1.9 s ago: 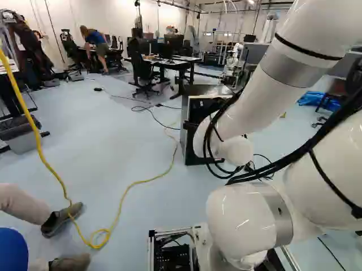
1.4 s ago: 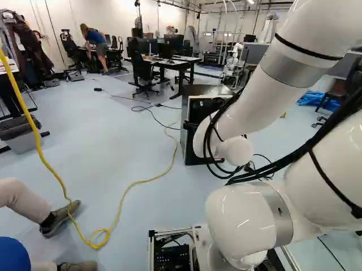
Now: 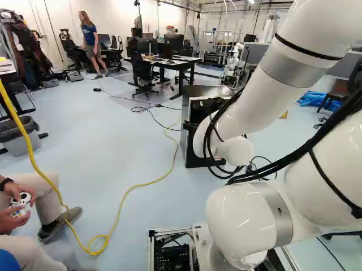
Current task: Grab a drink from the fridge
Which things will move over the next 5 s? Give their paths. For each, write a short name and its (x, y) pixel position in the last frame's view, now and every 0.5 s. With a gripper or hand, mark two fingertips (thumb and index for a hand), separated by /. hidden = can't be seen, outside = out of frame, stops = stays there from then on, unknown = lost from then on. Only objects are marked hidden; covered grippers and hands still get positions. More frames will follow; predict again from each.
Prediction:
black mini fridge door: (210, 133) (211, 133) (212, 134) (213, 136) (214, 137) (215, 139) (212, 141) (212, 143) (212, 144) stops
white game controller: (20, 205) (17, 209) (14, 214) (10, 220) (7, 225) (3, 230) hidden hidden hidden hidden hidden
hand on the left: (23, 207)/(30, 213) (15, 210)/(27, 216) (10, 215)/(24, 221) (6, 221)/(20, 227) (2, 227)/(16, 232) (0, 233)/(12, 238) outside outside outside outside outside
hand on the right: (19, 199)/(32, 203) (15, 203)/(29, 208) (12, 208)/(26, 213) (8, 214)/(23, 218) (4, 219)/(19, 223) (1, 224)/(15, 230) outside outside outside outside outside

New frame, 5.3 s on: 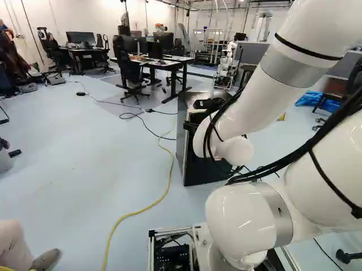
robot's right gripper: (187, 122)/(212, 121) (188, 120)/(212, 120) (184, 117)/(208, 118) (179, 113)/(203, 115) (177, 112)/(199, 114) (178, 113)/(200, 116) (180, 116)/(202, 120) (183, 118)/(204, 123) (185, 120)/(206, 126) (184, 120)/(205, 126) (183, 118)/(202, 124)

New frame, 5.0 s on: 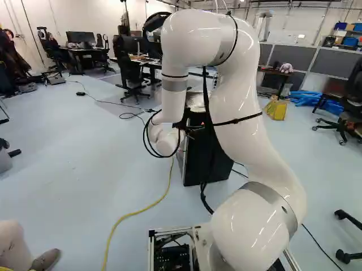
black mini fridge door: (214, 147) (214, 147) (214, 147) (214, 147) (214, 147) (214, 147) (214, 147) (214, 148) (215, 150) (216, 153) (217, 154)
robot's right gripper: (183, 118)/(202, 124) (184, 117)/(203, 124) (185, 118)/(205, 125) (187, 117)/(206, 125) (189, 116)/(208, 124) (190, 115)/(208, 124) (191, 115)/(209, 124) (192, 116)/(211, 125) (194, 116)/(212, 126) (196, 117)/(214, 127) (198, 119)/(216, 129)

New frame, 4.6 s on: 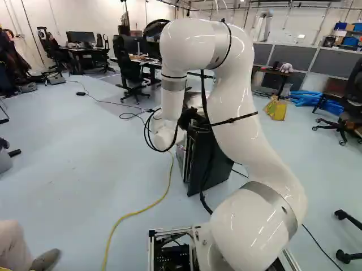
black mini fridge door: (217, 154) (217, 154) (217, 155) (218, 156) (220, 158) (222, 160) (225, 163) (229, 165) (234, 167) (240, 168) (248, 169)
robot's right gripper: (196, 117)/(214, 128) (198, 119)/(216, 130) (201, 122)/(220, 133) (204, 125)/(223, 136) (208, 128)/(227, 140) (212, 131)/(232, 144) (217, 135)/(238, 148) (225, 138)/(246, 152) (235, 139)/(255, 156) (245, 140)/(262, 160) (255, 141)/(267, 163)

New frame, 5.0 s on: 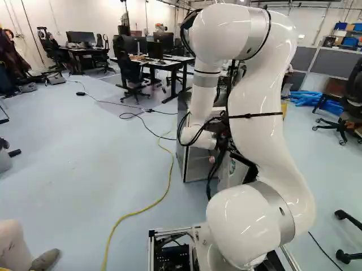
black mini fridge door: (248, 169) (255, 168) (262, 166) (266, 163) (268, 162) stops
robot's right gripper: (255, 141)/(267, 163) (264, 141)/(272, 163) (275, 140)/(279, 162) (287, 139)/(285, 161) (297, 138)/(292, 159) (297, 140)/(292, 161) (295, 141)/(294, 163) (294, 141)/(293, 163) (292, 138)/(294, 160) (285, 138)/(289, 159) (285, 137)/(289, 159)

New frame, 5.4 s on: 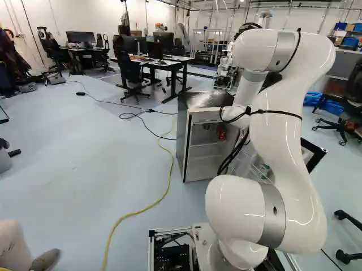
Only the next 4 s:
robot's right gripper: (288, 135)/(290, 156) (292, 134)/(293, 155) (290, 133)/(296, 155) (285, 127)/(299, 148) (269, 123)/(289, 141) (249, 125)/(272, 139) (228, 129)/(252, 139) (215, 137)/(237, 144) (208, 143)/(230, 148)

